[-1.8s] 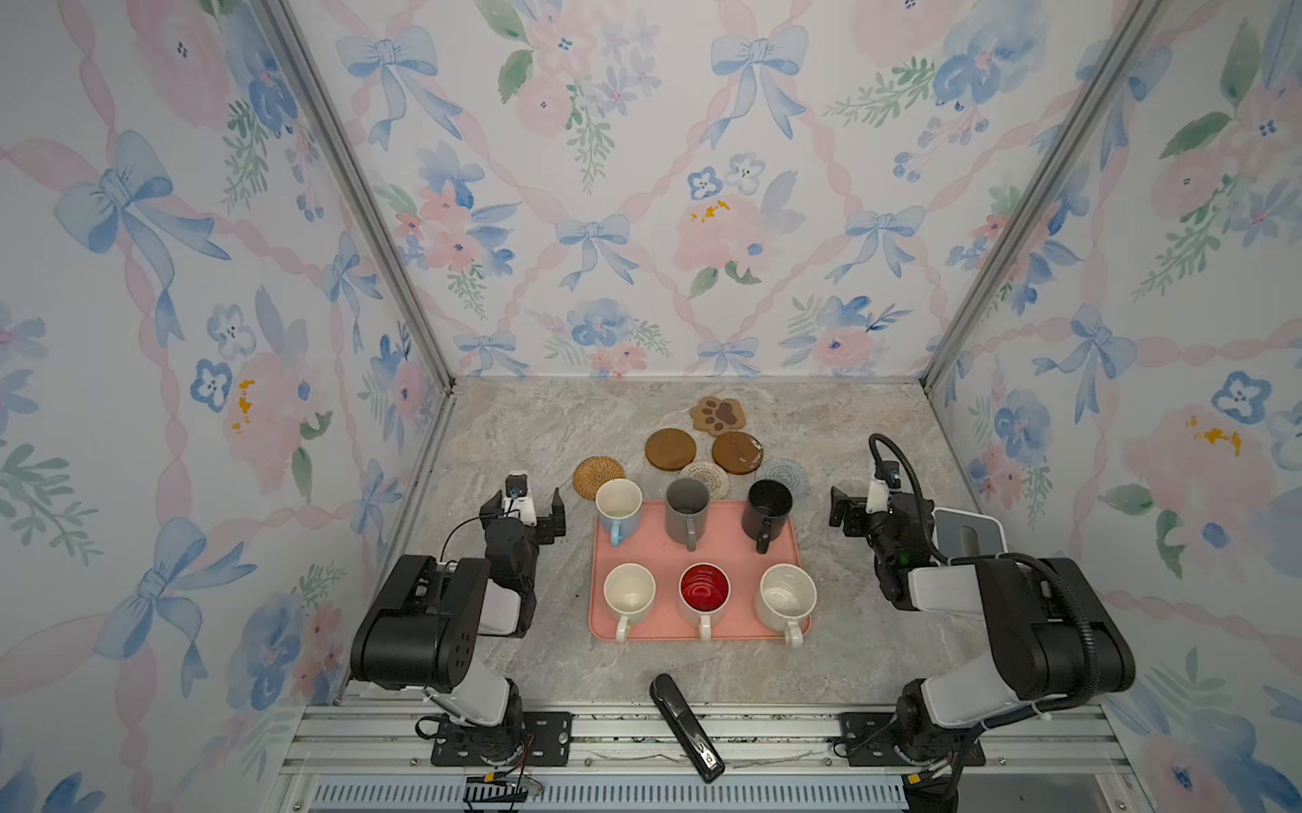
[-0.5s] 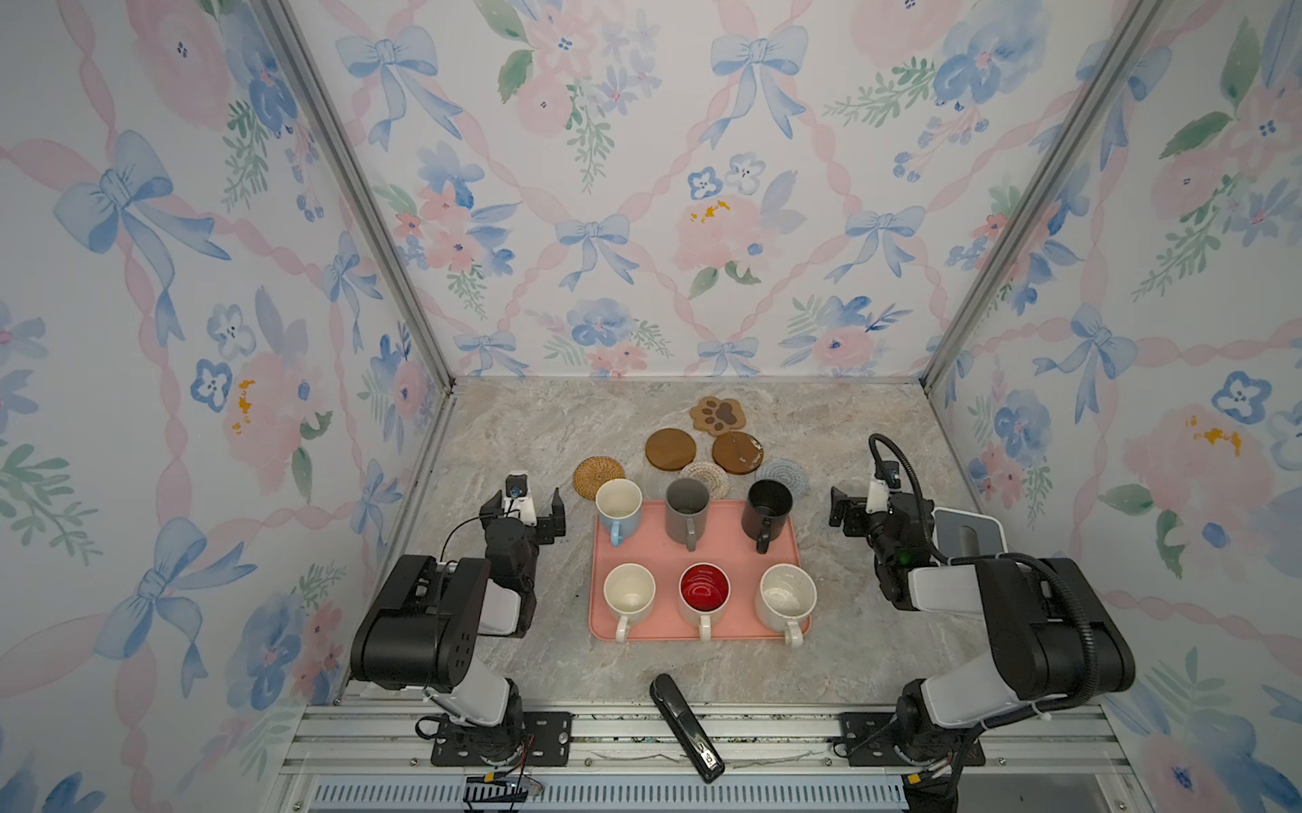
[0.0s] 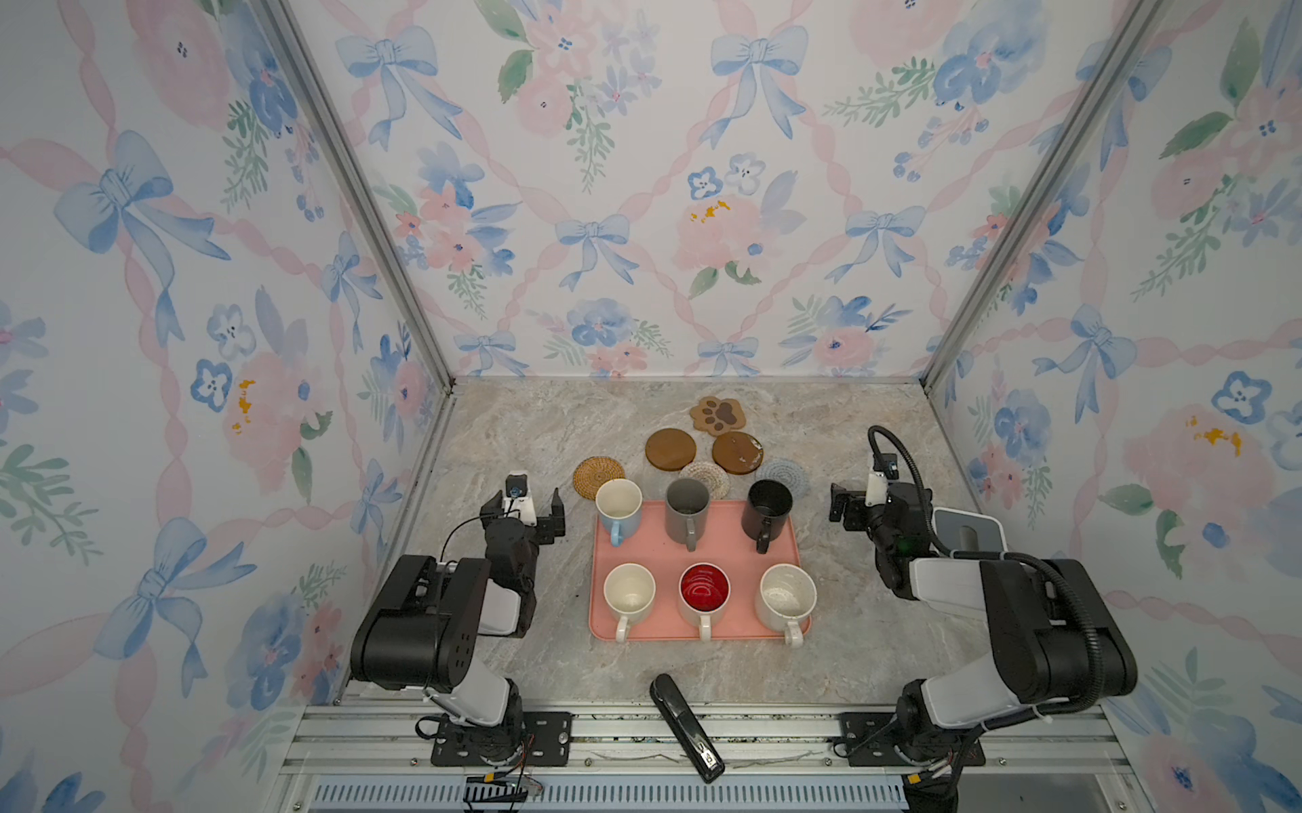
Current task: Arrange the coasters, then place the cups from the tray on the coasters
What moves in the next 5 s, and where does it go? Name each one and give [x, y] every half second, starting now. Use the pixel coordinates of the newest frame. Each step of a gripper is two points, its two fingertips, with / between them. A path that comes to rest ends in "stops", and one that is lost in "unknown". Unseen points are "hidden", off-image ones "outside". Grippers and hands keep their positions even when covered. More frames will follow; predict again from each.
blue-gray woven coaster: [783, 478] [783, 478] [783, 478] [783, 478] [793, 478] [810, 476] stops
robot's left gripper: [507, 493]/[556, 493] [500, 450]/[544, 447] [550, 426]/[578, 425] [573, 454]/[598, 453] [570, 448]/[596, 446] [568, 450]/[594, 448] [567, 452]/[594, 449] [568, 450]/[595, 447] [573, 454]/[599, 452] [576, 462]/[603, 460] [578, 467]/[604, 465]
robot's right gripper: [833, 487]/[880, 488] [815, 424]/[829, 423] [792, 466]/[793, 466] [784, 492]/[785, 492] [791, 486]/[791, 486] [817, 484]/[818, 484] [824, 483]/[824, 483] [780, 418]/[780, 418] [733, 426]/[734, 426] [712, 431]/[713, 432] [708, 432]/[709, 433]

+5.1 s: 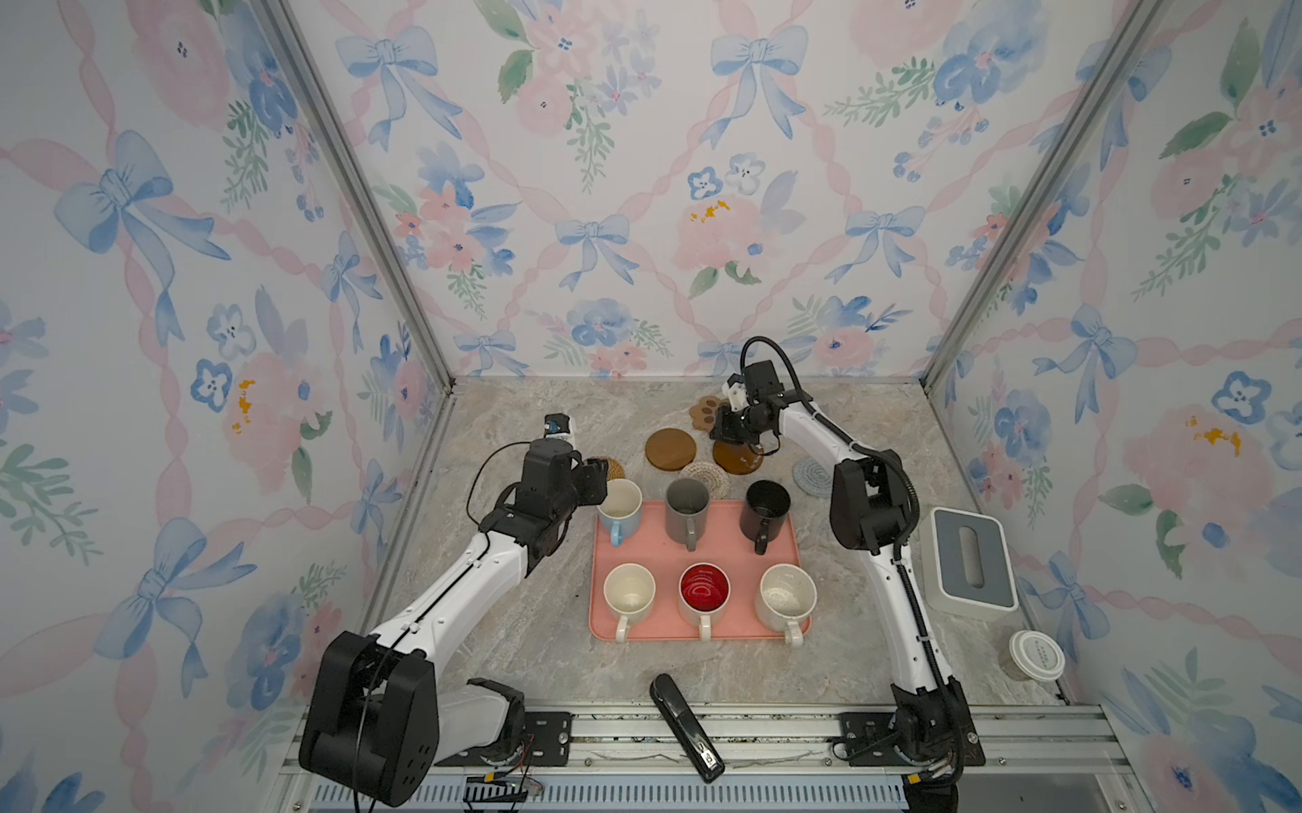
glossy brown coaster with pale marks: [736, 453] [749, 460] [765, 467] [776, 475] [778, 477] stops
cream woven coaster: [704, 482] [704, 482] [704, 482] [704, 482] [704, 482] [704, 482] [704, 482] [704, 482] [715, 479] [726, 474] [735, 472]
robot's right gripper: [708, 436]/[710, 436] [714, 440]/[715, 440] [735, 448]/[735, 448] [751, 453]/[751, 453] [755, 447]/[755, 447] [713, 434]/[714, 434] [705, 465]/[707, 465] [709, 477]/[711, 477] [725, 472]/[726, 472] [733, 470]/[734, 470] [742, 467]/[743, 467]

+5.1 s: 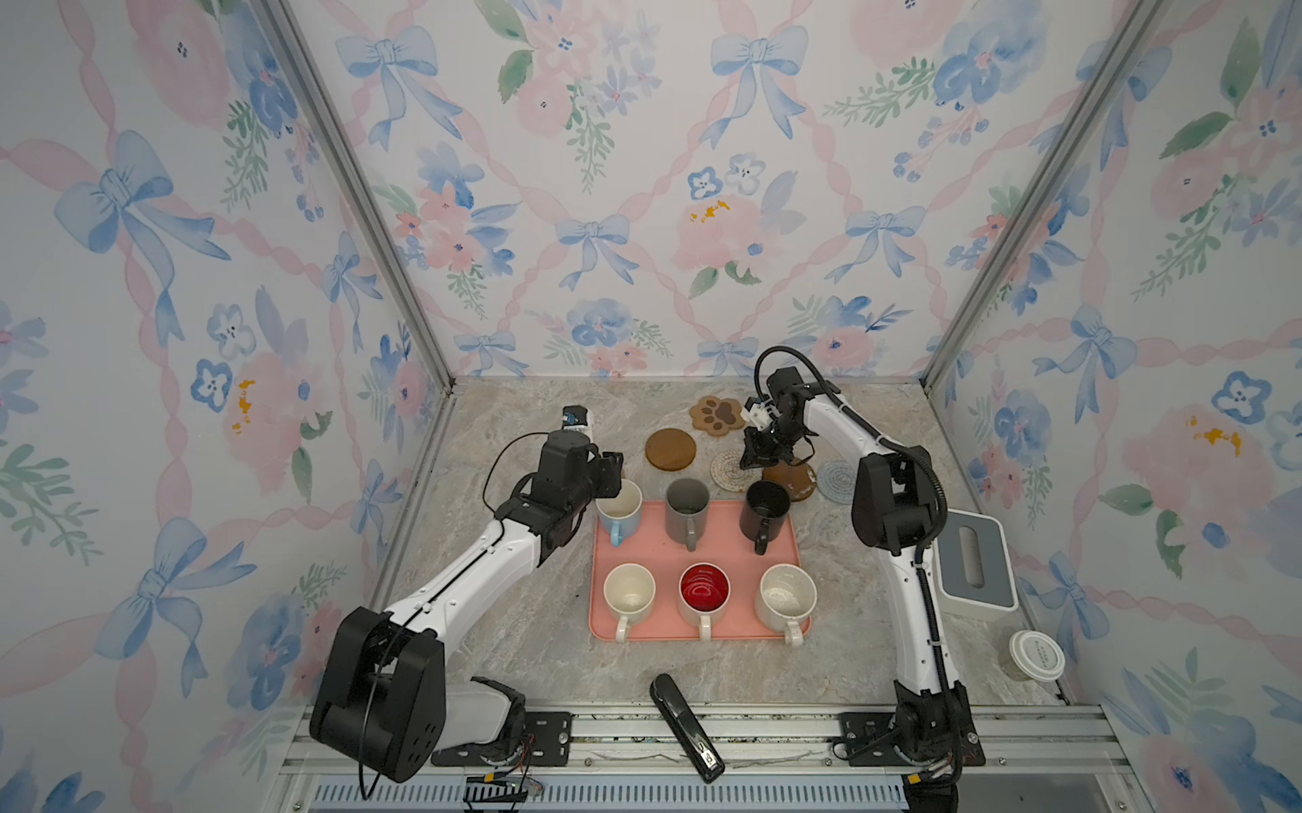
plain brown wooden coaster: [669, 449] [669, 449] [669, 449] [670, 451] [671, 453] [668, 471] [667, 476] stops
robot's left gripper: [595, 460]/[619, 459] [649, 415]/[653, 416] [685, 414]/[685, 414] [695, 425]/[695, 425] [693, 431]/[693, 431] [684, 439]/[684, 439] [665, 439]/[665, 439] [636, 418]/[636, 418] [613, 452]/[613, 452] [593, 459]/[593, 459] [585, 472]/[585, 472]
robot's right gripper: [741, 466]/[743, 466] [735, 425]/[738, 426] [737, 445]/[740, 446] [741, 442]/[744, 443] [742, 445]/[744, 446] [742, 446]/[744, 446] [741, 445]/[744, 446] [711, 442]/[713, 442] [703, 469]/[705, 469] [697, 475]/[699, 475] [685, 478]/[687, 478]

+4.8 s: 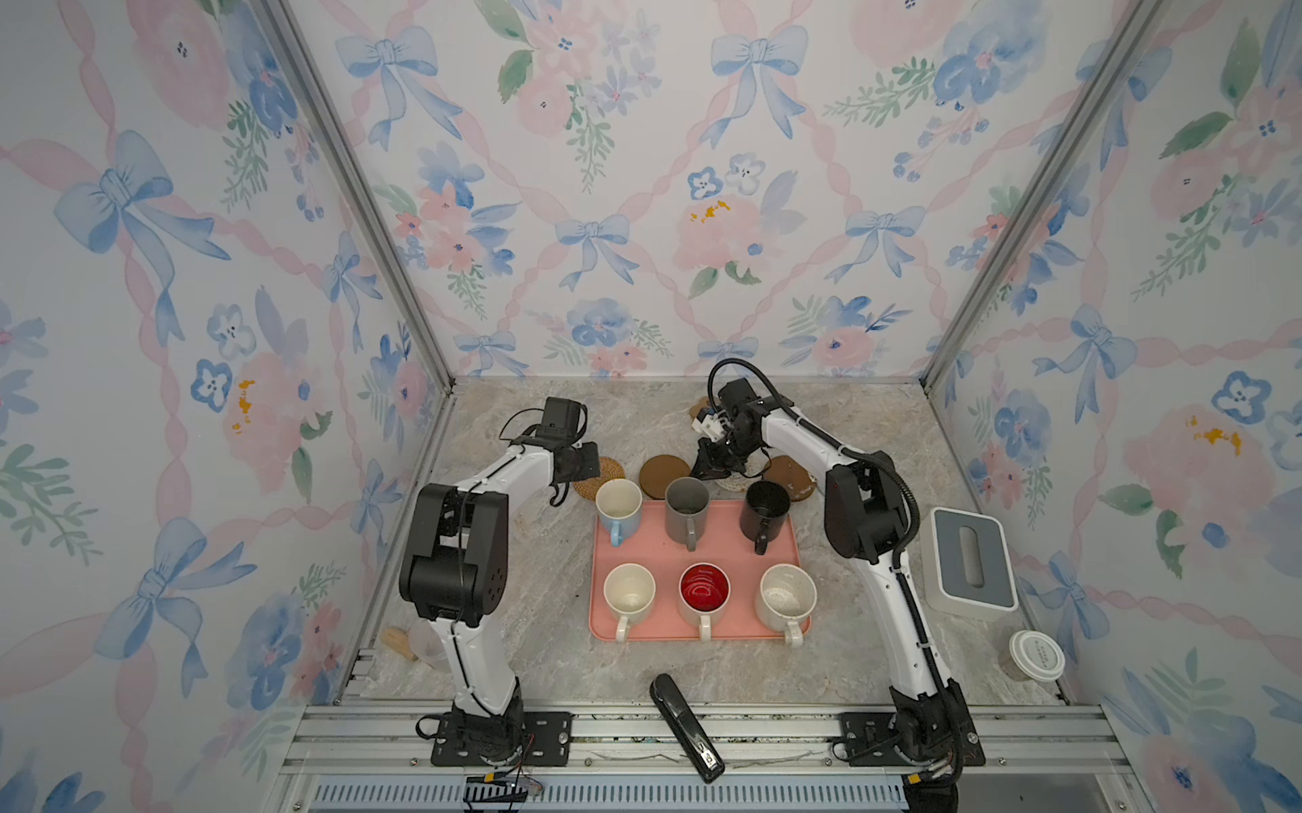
plain brown wooden coaster: [663, 476] [651, 477] [638, 478] [625, 478] stops
tan wicker coaster: [598, 478] [593, 478] [585, 478] [574, 478] [572, 478] [572, 478] [572, 478] hidden hidden hidden hidden
paw-shaped coaster: [718, 415] [718, 415] [718, 415] [718, 415] [718, 415] [718, 415] [718, 415] [718, 415] [715, 416] [698, 421] [692, 423]
robot's left gripper: [585, 466]/[585, 466] [583, 476]/[583, 476] [582, 478]/[582, 478] [581, 479]/[581, 479] [580, 474]/[581, 474] [586, 468]/[586, 468] [605, 461]/[605, 461] stops
robot's right gripper: [690, 479]/[692, 479] [674, 479]/[676, 479] [662, 481]/[664, 481] [649, 482]/[651, 483] [656, 475]/[657, 476] [696, 428]/[698, 428] [729, 396]/[730, 396] [746, 398]/[746, 398] [744, 407]/[744, 407] [719, 421]/[719, 421] [725, 414]/[725, 415]

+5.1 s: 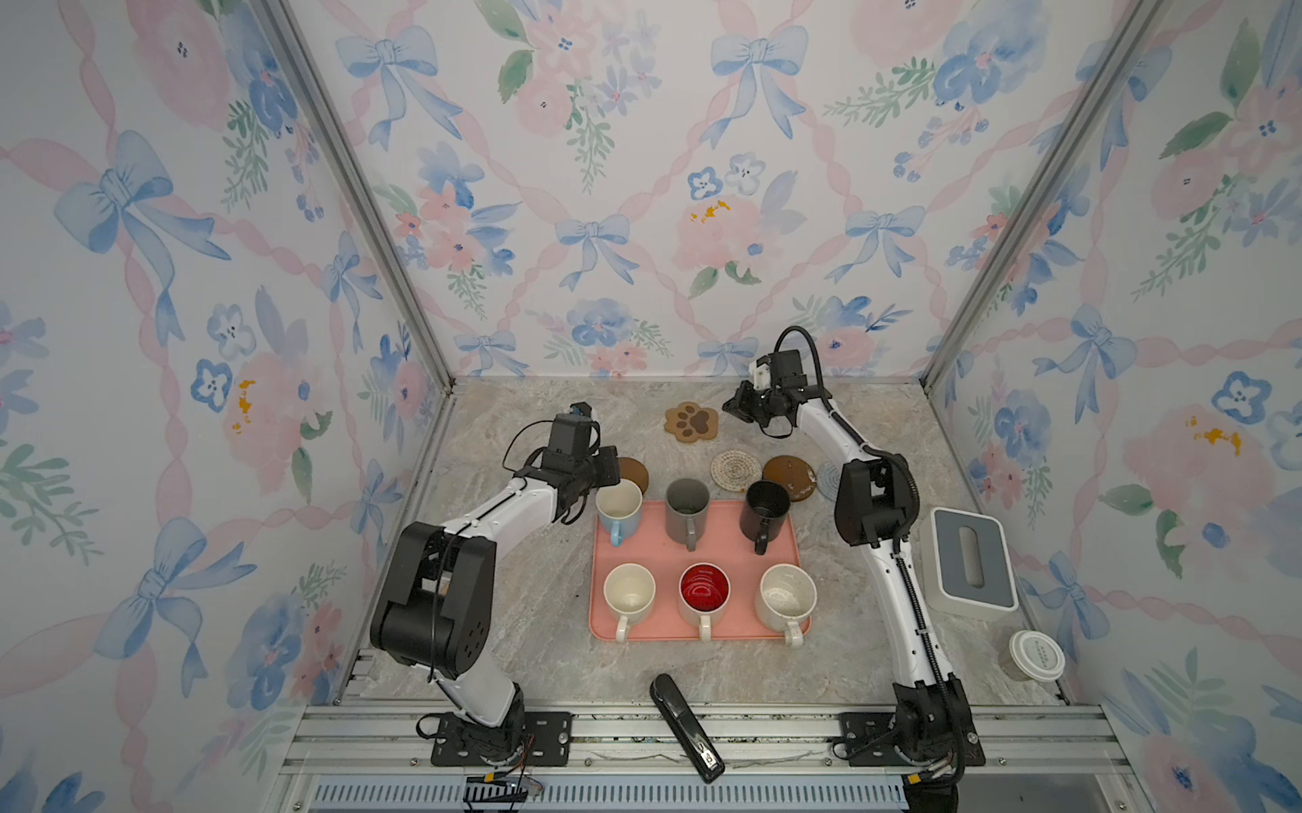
paw-shaped coaster: [692, 423] [692, 423] [687, 425] [683, 428] [680, 430] [680, 431] [681, 437] [678, 453] [677, 467] stops
robot's right gripper: [724, 407]/[724, 407] [718, 401]/[718, 401] [710, 405]/[710, 406] [705, 424]/[705, 424] [702, 418]/[702, 418] [680, 421]/[680, 421] [681, 430]/[682, 430] [679, 450]/[679, 451] [677, 466]/[678, 466] stops

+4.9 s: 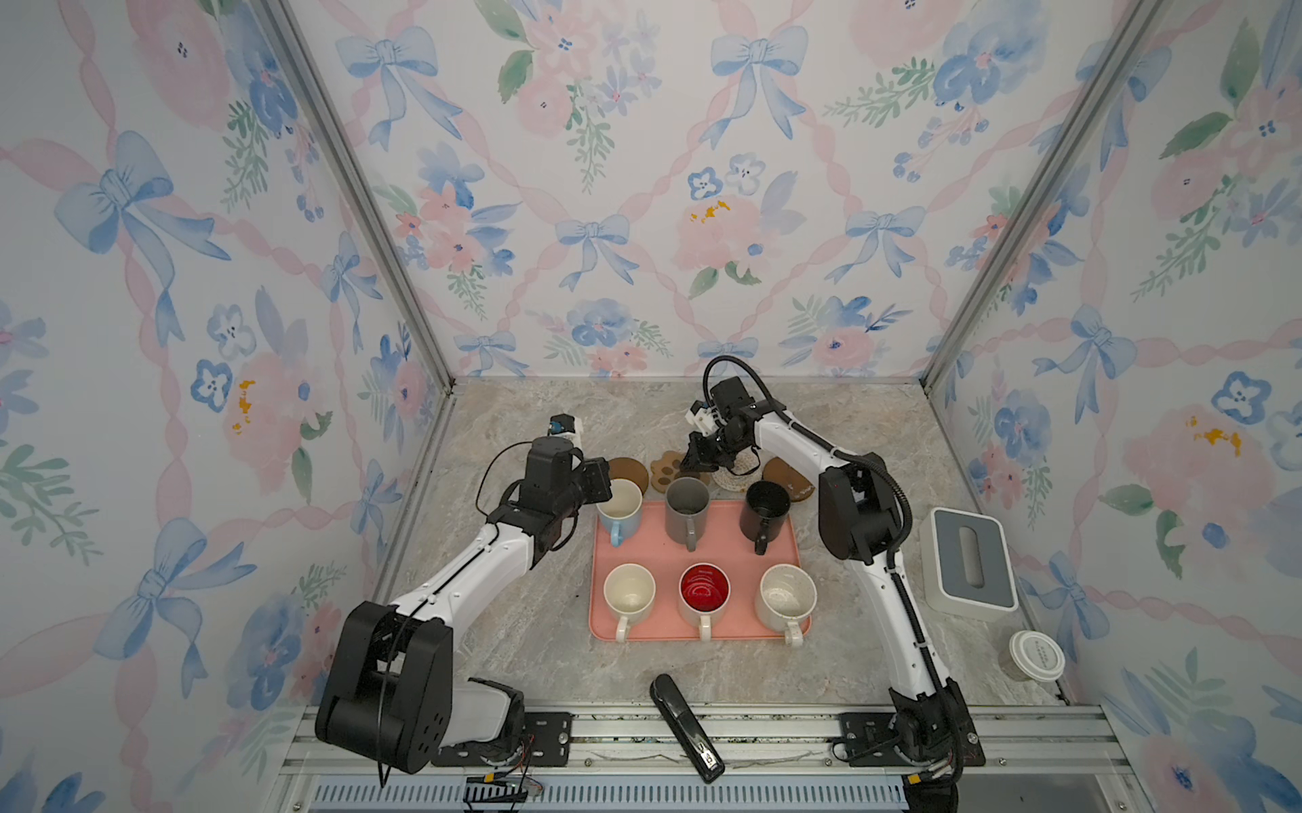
robot's left gripper: [606, 467]/[606, 467] [604, 461]/[604, 461] [611, 460]/[612, 460] [615, 461]/[615, 461] [616, 467]/[616, 467] [610, 475]/[612, 475] [593, 489]/[608, 487] stops
robot's right gripper: [680, 469]/[680, 469] [689, 435]/[694, 437] [706, 396]/[707, 401] [718, 394]/[719, 397] [745, 471]/[758, 473] [761, 518]/[782, 516] [755, 521]/[781, 520] [753, 524]/[781, 523] [753, 531]/[781, 531] stops

